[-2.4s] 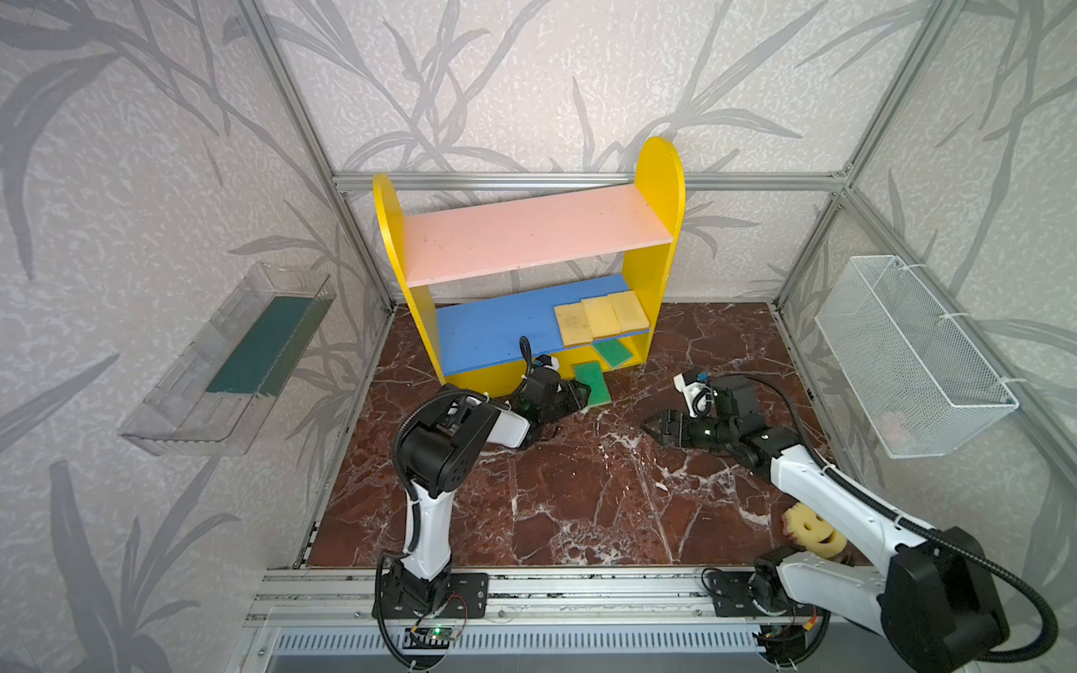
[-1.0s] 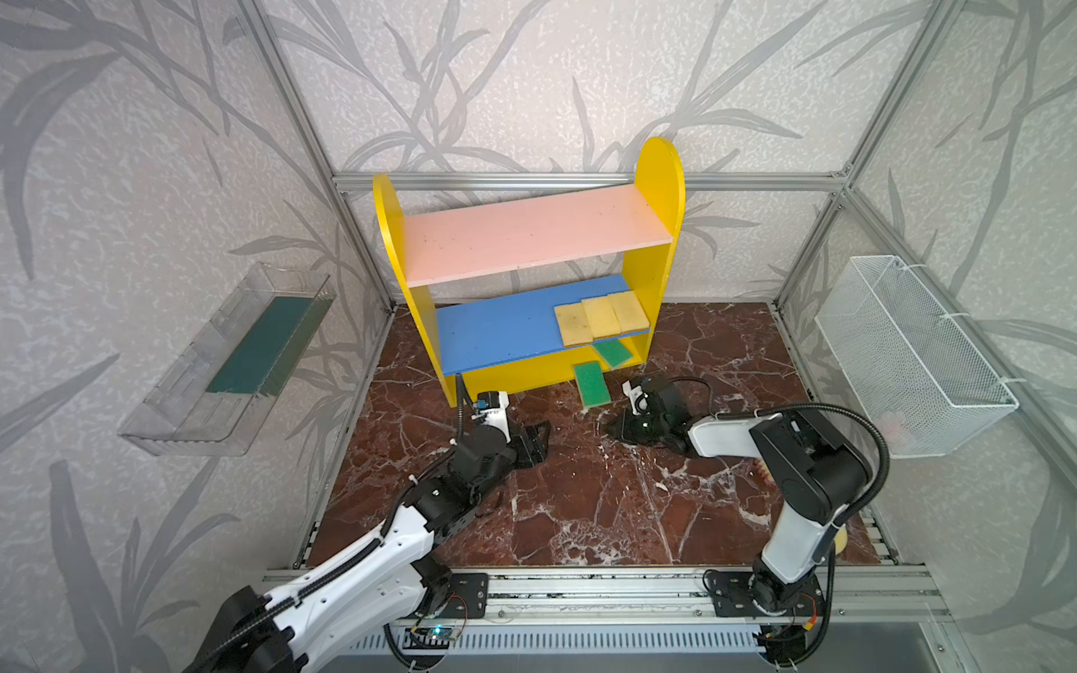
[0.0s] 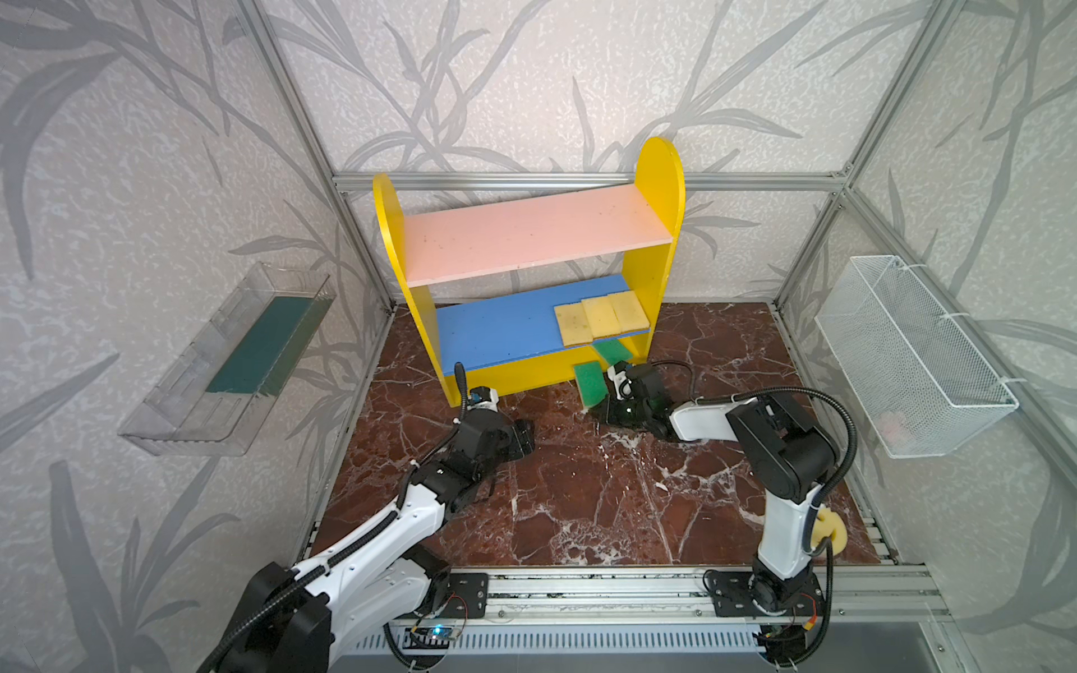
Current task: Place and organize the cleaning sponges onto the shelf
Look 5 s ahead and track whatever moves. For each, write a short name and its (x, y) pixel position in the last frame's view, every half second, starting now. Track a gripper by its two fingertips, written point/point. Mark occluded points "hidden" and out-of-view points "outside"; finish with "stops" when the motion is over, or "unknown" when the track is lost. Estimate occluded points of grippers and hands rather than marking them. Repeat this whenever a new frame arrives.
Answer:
robot's right gripper: (590, 412)/(591, 412) (587, 402)/(588, 402) (587, 390)/(588, 390) (591, 398)/(592, 398) (599, 412)/(600, 412) (599, 420)/(599, 420) (594, 412)/(595, 412) (590, 397)/(591, 397) (594, 399)/(595, 400) (595, 411)/(596, 412) (593, 402)/(594, 402)

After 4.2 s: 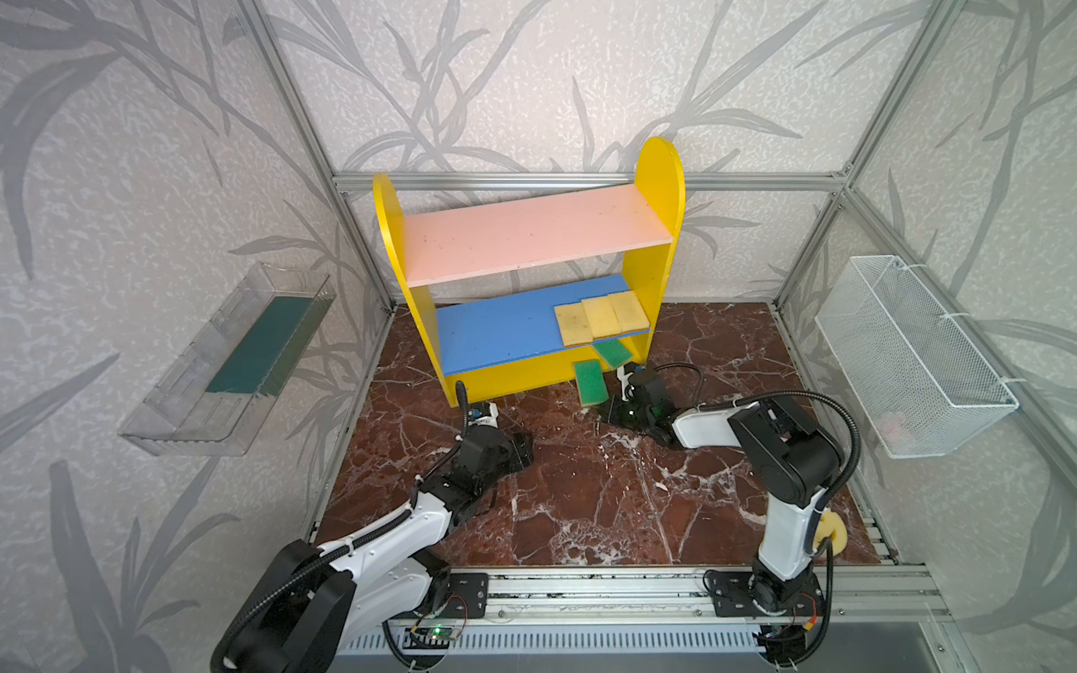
green rectangular sponge: (591, 382) (590, 379) (589, 375) (587, 367) stops
robot's left gripper: (504, 443)/(531, 436) (502, 441)/(530, 435) (502, 444)/(530, 437) (502, 445)/(530, 438) (502, 445)/(530, 438) (505, 445)/(528, 439) (538, 421)/(547, 418) (561, 389)/(574, 383) (567, 379)/(581, 372) (574, 371)/(582, 367) (578, 366)/(585, 362)
robot's right gripper: (596, 409)/(597, 409) (595, 408)/(596, 408) (593, 397)/(594, 397) (592, 387)/(593, 387) (594, 381)/(595, 381) (597, 387)/(598, 387) (637, 389)/(651, 397) (679, 399)/(698, 407) (678, 409)/(698, 418) stops

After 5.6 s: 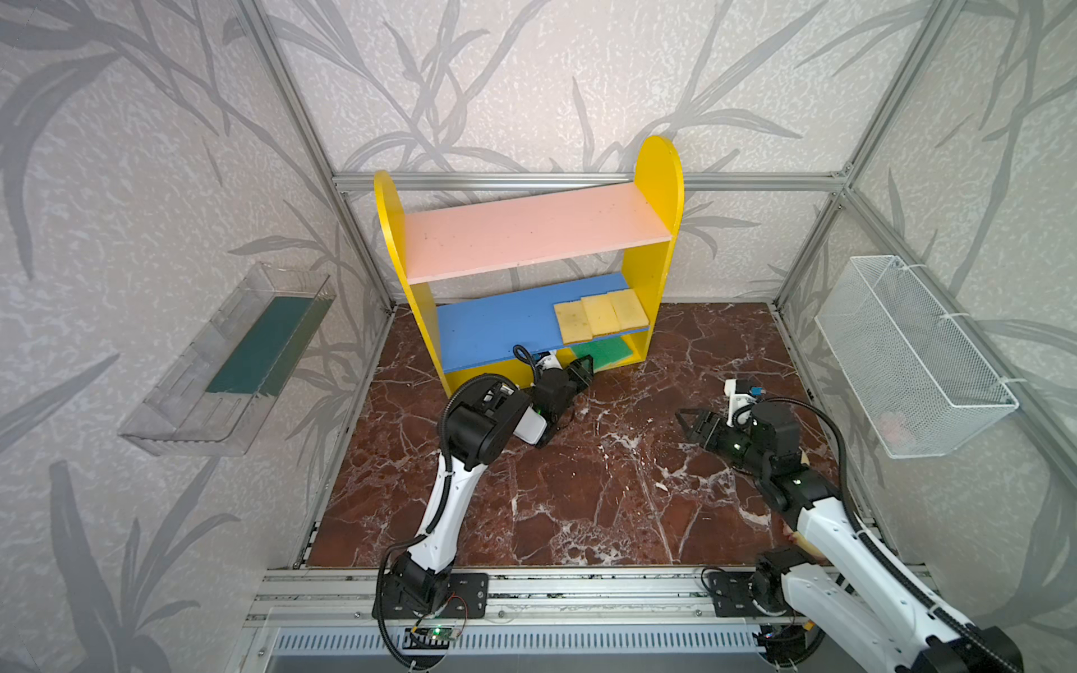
yellow smiley sponge: (781, 464) (781, 464) (781, 464) (781, 464) (780, 464) (755, 444) (706, 428) (663, 417) stops
robot's left gripper: (578, 364)/(590, 356) (577, 376)/(593, 365) (573, 398)/(593, 391) (569, 432)/(591, 428) (582, 444)/(609, 447) (559, 433)/(590, 439) (536, 436)/(568, 440) (538, 422)/(565, 422) (539, 423)/(569, 422) stops
robot's right gripper: (677, 412)/(697, 421) (676, 415)/(697, 424) (690, 423)/(722, 434) (747, 424)/(788, 449) (751, 438)/(790, 467) (720, 432)/(757, 450) (639, 418)/(673, 421) (663, 391)/(676, 394) (674, 404)/(694, 410) (672, 410)/(685, 414) (661, 398)/(672, 400)

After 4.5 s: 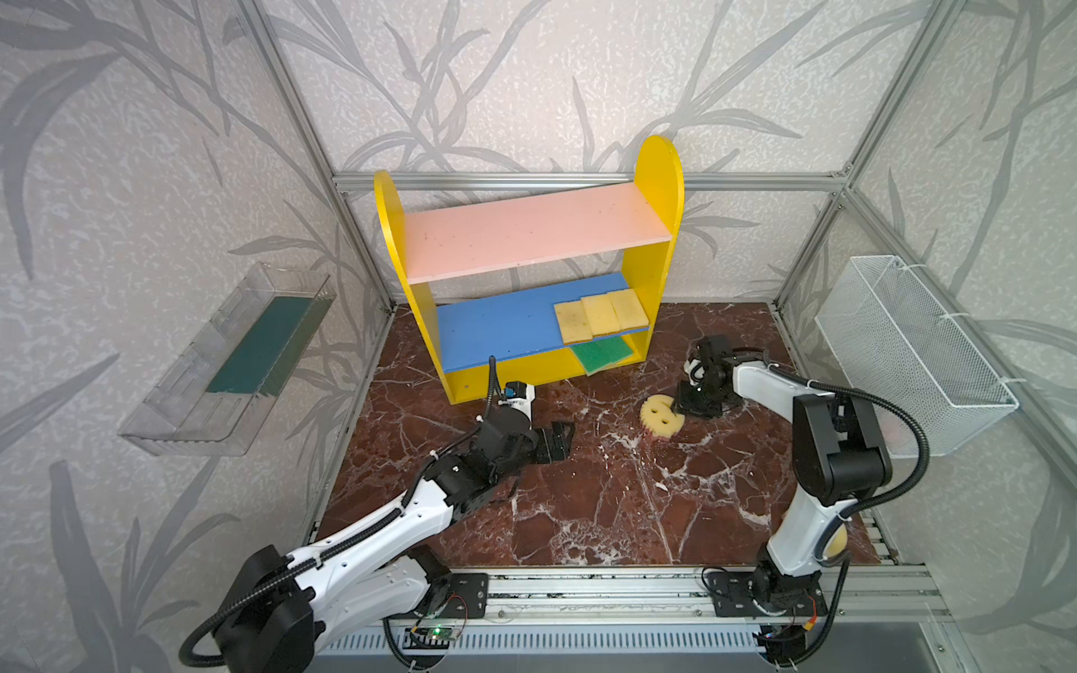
yellow smiley sponge: (663, 416) (661, 415) (659, 414) (657, 411) (654, 404) (652, 366) (643, 278) (612, 206) (595, 230) stops
robot's right gripper: (672, 410)/(685, 414) (661, 398)/(672, 400) (668, 382)/(688, 384) (669, 411)/(687, 412) (672, 413)/(679, 413) (664, 373)/(670, 372) (663, 271)/(668, 271) (627, 202)/(632, 202) (612, 219)/(632, 217) (606, 220)/(639, 216) (601, 207)/(637, 203)

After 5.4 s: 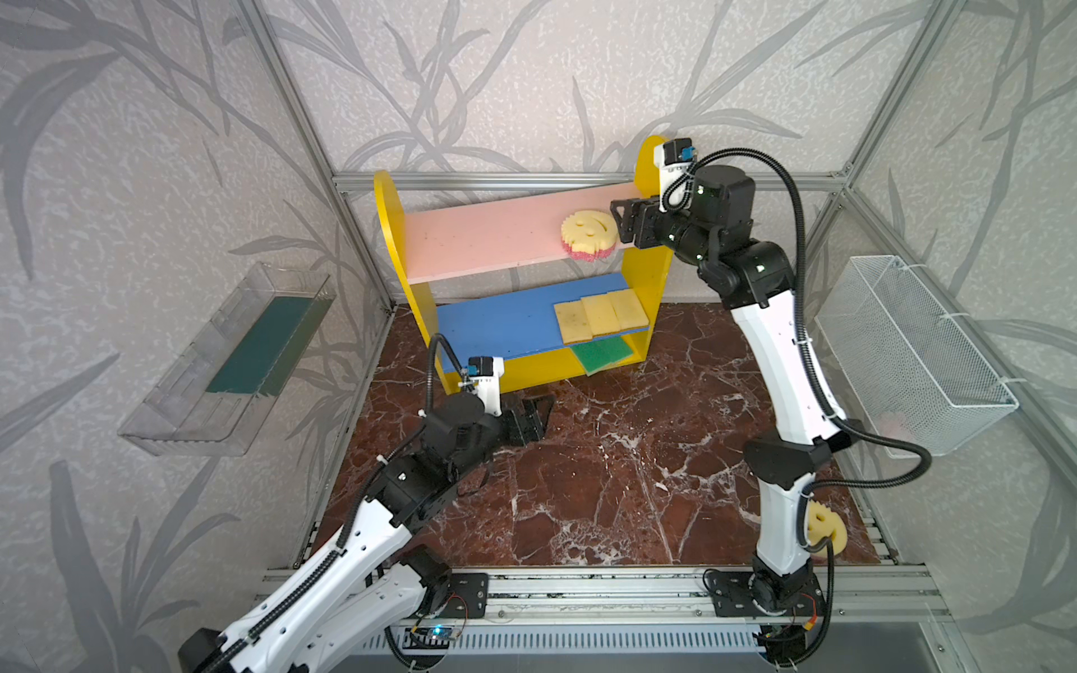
yellow smiley sponge: (589, 234) (589, 234) (589, 234) (589, 233) (595, 226) (613, 218) (634, 219) stops
robot's left gripper: (518, 397)/(553, 397) (530, 290)/(579, 302) (544, 257)/(589, 271) (549, 245)/(592, 257) (567, 229)/(606, 241) (591, 215)/(626, 226) (610, 214)/(646, 226) (599, 213)/(640, 225) (581, 235)/(624, 245) (578, 345)/(616, 358) (578, 434)/(613, 449)
robot's right gripper: (613, 204)/(649, 199) (661, 313)/(696, 305) (678, 364)/(711, 357) (671, 376)/(705, 369) (660, 383)/(692, 377) (653, 389)/(684, 384) (651, 390)/(682, 385) (650, 391)/(680, 385) (664, 393)/(700, 394) (727, 425)/(770, 446) (782, 464)/(819, 506)

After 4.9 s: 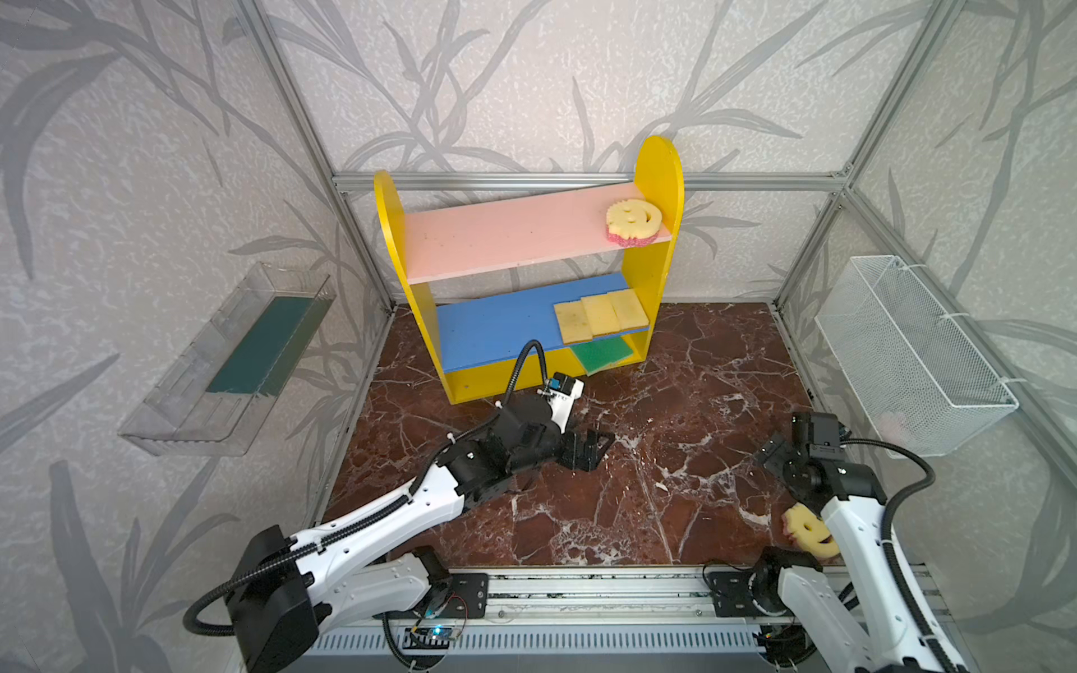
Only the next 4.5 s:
yellow smiley sponge: (814, 528) (786, 493) (749, 460) (673, 439) stops
robot's left gripper: (578, 422)/(613, 437) (576, 441)/(611, 455) (561, 458)/(596, 470) (544, 465)/(579, 474) (561, 456)/(597, 463) (573, 455)/(609, 461) (575, 448)/(611, 453) (577, 429)/(612, 433) (566, 439)/(600, 441) (564, 441)/(596, 441)
robot's right gripper: (770, 455)/(811, 491) (785, 482)/(815, 528) (713, 428)/(746, 454) (642, 428)/(678, 439) (693, 425)/(713, 433) (687, 444)/(707, 452) (688, 439)/(697, 444) (679, 419)/(691, 423) (681, 427)/(701, 432) (679, 437)/(695, 442)

